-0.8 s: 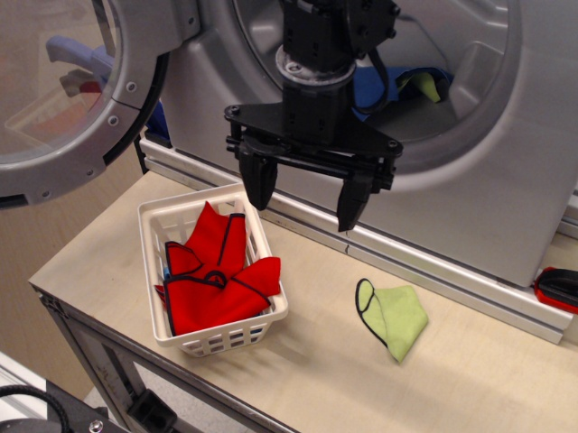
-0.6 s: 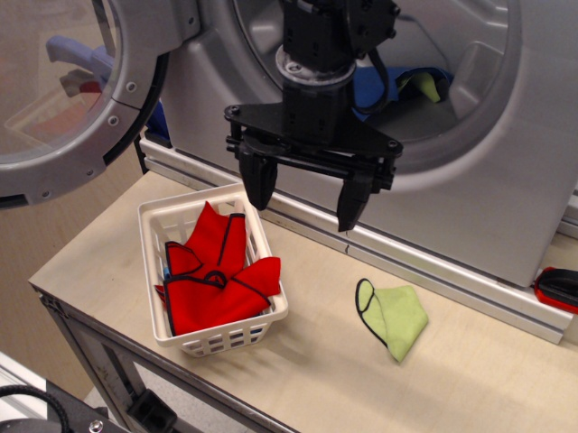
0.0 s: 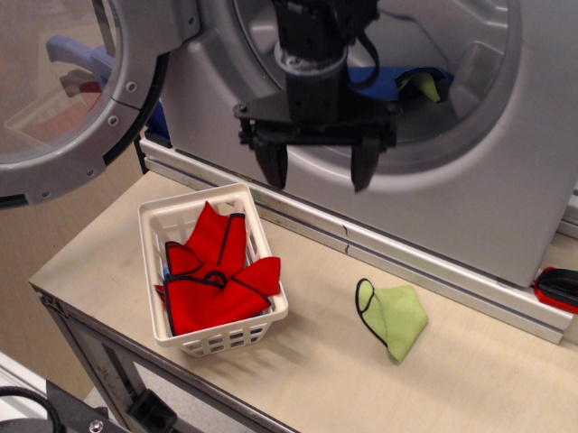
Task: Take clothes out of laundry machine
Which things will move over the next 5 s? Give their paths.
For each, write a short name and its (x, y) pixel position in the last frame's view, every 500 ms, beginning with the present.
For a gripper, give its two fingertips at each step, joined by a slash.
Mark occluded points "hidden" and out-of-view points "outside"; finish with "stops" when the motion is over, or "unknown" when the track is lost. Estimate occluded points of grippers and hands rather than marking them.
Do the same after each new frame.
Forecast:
blue cloth: (375, 91) (375, 91) (375, 91) (358, 88) (354, 83) (354, 79) (347, 117) (317, 137) (229, 195) (208, 249) (227, 247)
green cloth with black trim: (422, 86) (422, 86) (422, 86) hidden hidden hidden hidden (331, 134) (252, 197) (233, 255) (256, 248)
black robot gripper: (277, 189)/(360, 191) (311, 128)/(388, 115) (358, 106)/(427, 94) (359, 116)/(422, 99) (359, 117)/(406, 103) (364, 116)/(390, 109) (328, 152)/(346, 151) (277, 165)/(294, 164) (187, 216)/(204, 215) (169, 266)/(188, 265) (183, 260)/(212, 260)

